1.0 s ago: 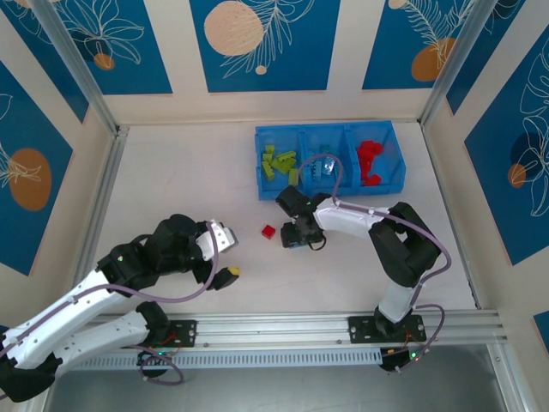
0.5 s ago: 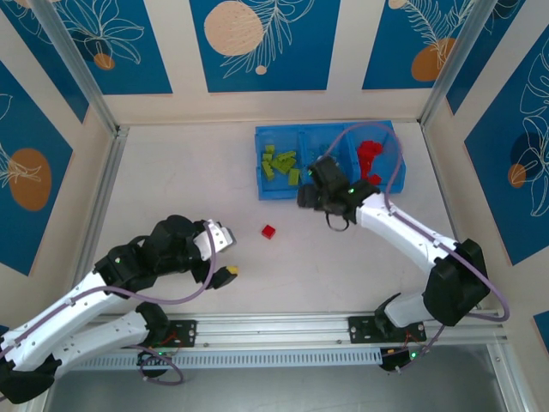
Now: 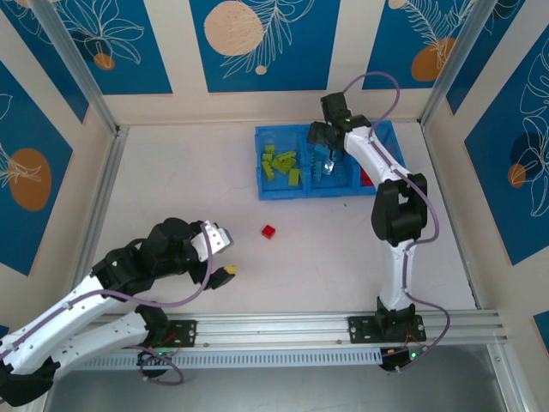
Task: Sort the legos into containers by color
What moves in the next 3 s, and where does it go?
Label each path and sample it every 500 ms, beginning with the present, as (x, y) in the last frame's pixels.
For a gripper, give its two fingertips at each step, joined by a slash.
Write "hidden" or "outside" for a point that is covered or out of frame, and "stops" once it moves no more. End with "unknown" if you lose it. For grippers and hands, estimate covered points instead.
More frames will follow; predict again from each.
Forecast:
small red lego brick: (269, 232) (269, 232) hidden hidden hidden (367, 159) (367, 158)
robot's left gripper: (215, 235)/(233, 266) (205, 228)/(226, 258) (202, 227)/(224, 256) (202, 227)/(224, 256) (202, 227)/(224, 256) (201, 226)/(223, 256) (187, 219)/(216, 242)
robot's right gripper: (316, 137)/(341, 143) (276, 174)/(305, 170) (261, 237)/(281, 223) (267, 232)/(274, 228) (308, 192)/(316, 192) (376, 154)/(386, 161) (361, 165)/(379, 176)

